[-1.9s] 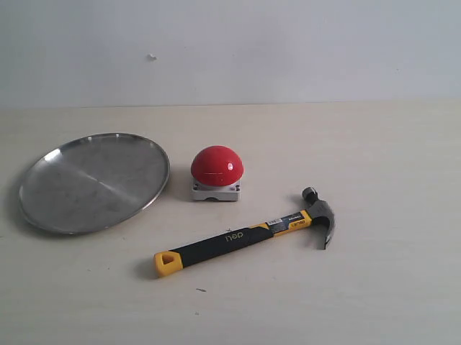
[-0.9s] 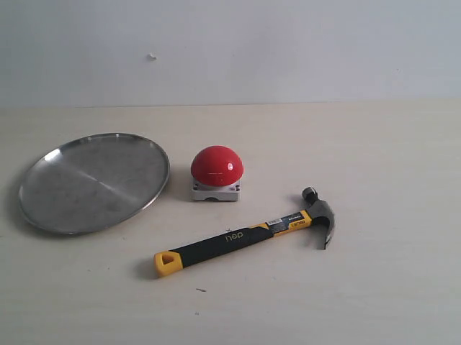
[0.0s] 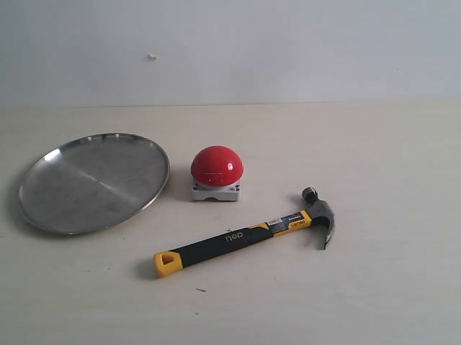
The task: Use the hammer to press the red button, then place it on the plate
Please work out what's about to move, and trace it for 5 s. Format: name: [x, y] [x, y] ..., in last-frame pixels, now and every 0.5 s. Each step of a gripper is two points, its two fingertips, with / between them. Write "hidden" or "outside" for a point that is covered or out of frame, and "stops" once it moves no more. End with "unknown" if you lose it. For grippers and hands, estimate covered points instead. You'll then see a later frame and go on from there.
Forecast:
black and yellow hammer: [248, 235] [248, 235] [248, 235] [248, 235] [248, 235] [248, 235] [248, 235] [250, 234] [253, 216] [254, 176] [256, 137]
robot's left gripper: outside [6, 167]/[7, 168] [174, 143]/[174, 144] [248, 175]/[248, 176] [288, 192]/[289, 193] [292, 198]/[308, 229] [278, 214]/[291, 245] [281, 227]/[288, 245] [294, 211]/[303, 227] [316, 119]/[331, 134] [329, 89]/[349, 102]

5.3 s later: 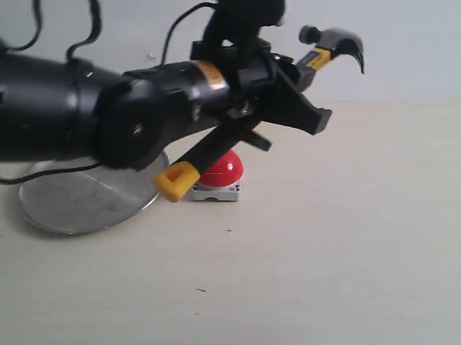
black and yellow hammer: [257, 113] [209, 112] [162, 112] [136, 99] [126, 78] [115, 58] [111, 56] stops
robot's left gripper: [294, 60]/[317, 71] outside/[182, 4] [185, 0]/[215, 19] outside outside outside outside outside outside outside outside
robot's right gripper: outside outside outside outside outside [397, 118]/[397, 119] [229, 153]/[229, 153] [184, 189]/[184, 189] [107, 171]/[176, 160] [55, 133]/[138, 128] [85, 105]/[159, 111]

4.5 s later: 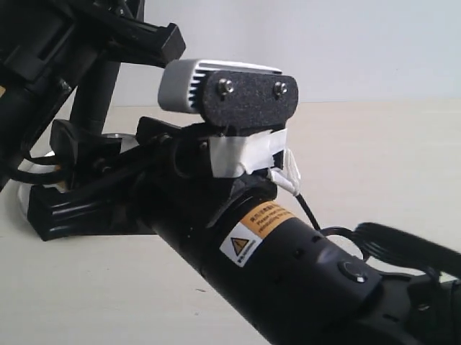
black and yellow hammer: [108, 55] [110, 54] [122, 52] [119, 51] [118, 50] [120, 53] [122, 60] [125, 68] [120, 95] [133, 93] [152, 108]
robot's left gripper: outside outside outside outside outside outside outside outside outside outside outside/[212, 9]
robot's right gripper: [55, 133]/[138, 128] [85, 105]/[159, 111] [78, 85]/[154, 94] [65, 78]/[136, 86] [83, 88]/[115, 91] [83, 107]/[114, 110] [79, 124]/[110, 126] [84, 133]/[115, 134] [82, 154]/[112, 153] [108, 147]/[137, 146] [145, 150]/[172, 148]

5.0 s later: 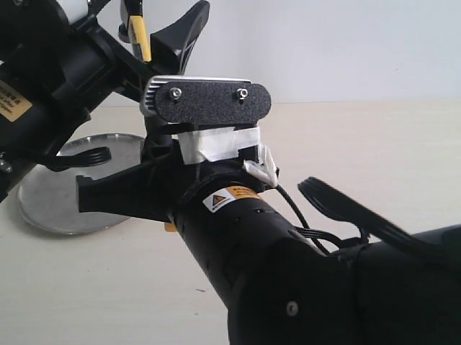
black and yellow hammer: [152, 108] [185, 112] [216, 117] [241, 129] [235, 114] [260, 98] [284, 90] [305, 84] [284, 117] [252, 160] [233, 163]
robot's left gripper: outside/[212, 9] outside/[207, 8] outside outside outside [100, 92]/[100, 92] [117, 163]/[117, 164] [49, 191]/[50, 191] outside outside outside
robot's right gripper: [145, 150]/[172, 148] [176, 146]/[201, 145] [205, 146]/[230, 144] [234, 156]/[260, 151] [236, 148]/[261, 135] [263, 133]/[289, 119] [311, 115]/[338, 98] [311, 115]/[338, 98] [295, 142]/[320, 127] [264, 192]/[287, 178] [254, 199]/[277, 184]

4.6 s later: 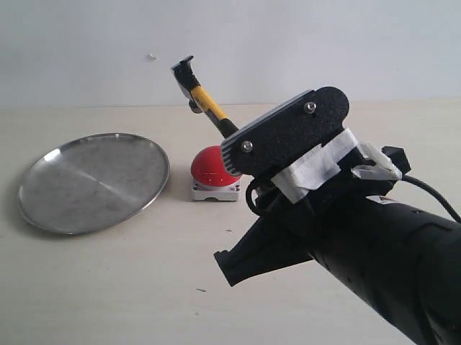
black and yellow hammer: [252, 160] [228, 164] [215, 167] [252, 168] [291, 171] [279, 174] [276, 134] [279, 96] [270, 99] [204, 147] [137, 152]
red button on grey base: [217, 173] [217, 173] [217, 173] [217, 173] [217, 173] [217, 173] [217, 173] [208, 177] [197, 183] [197, 183] hidden
robot's right gripper: [263, 193]/[286, 179] [239, 206]/[262, 189] [239, 213]/[259, 206] [245, 199]/[264, 193] [294, 199]/[313, 195] [280, 198]/[298, 195] [271, 190]/[289, 187] [271, 218]/[289, 215] [291, 119]/[311, 122] [200, 181]/[220, 179] [131, 177]/[150, 176]

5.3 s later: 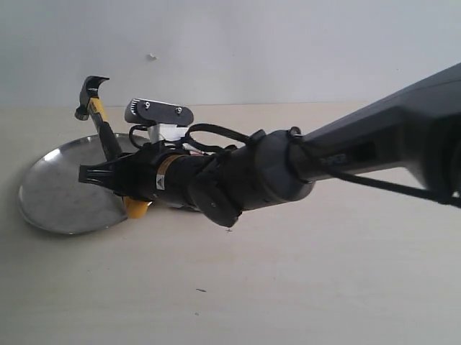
black and yellow hammer: [111, 146] [105, 156] [107, 162] [110, 168] [111, 169] [110, 182] [109, 188] stops
robot's right gripper: [107, 170]/[125, 171] [98, 177]/[114, 180] [99, 182]/[115, 185] [103, 188]/[119, 191] [104, 190]/[120, 193] [98, 187]/[122, 191] [94, 177]/[126, 183] [101, 145]/[132, 149] [113, 155]/[113, 155] [117, 212]/[118, 211] [184, 248]/[184, 247]

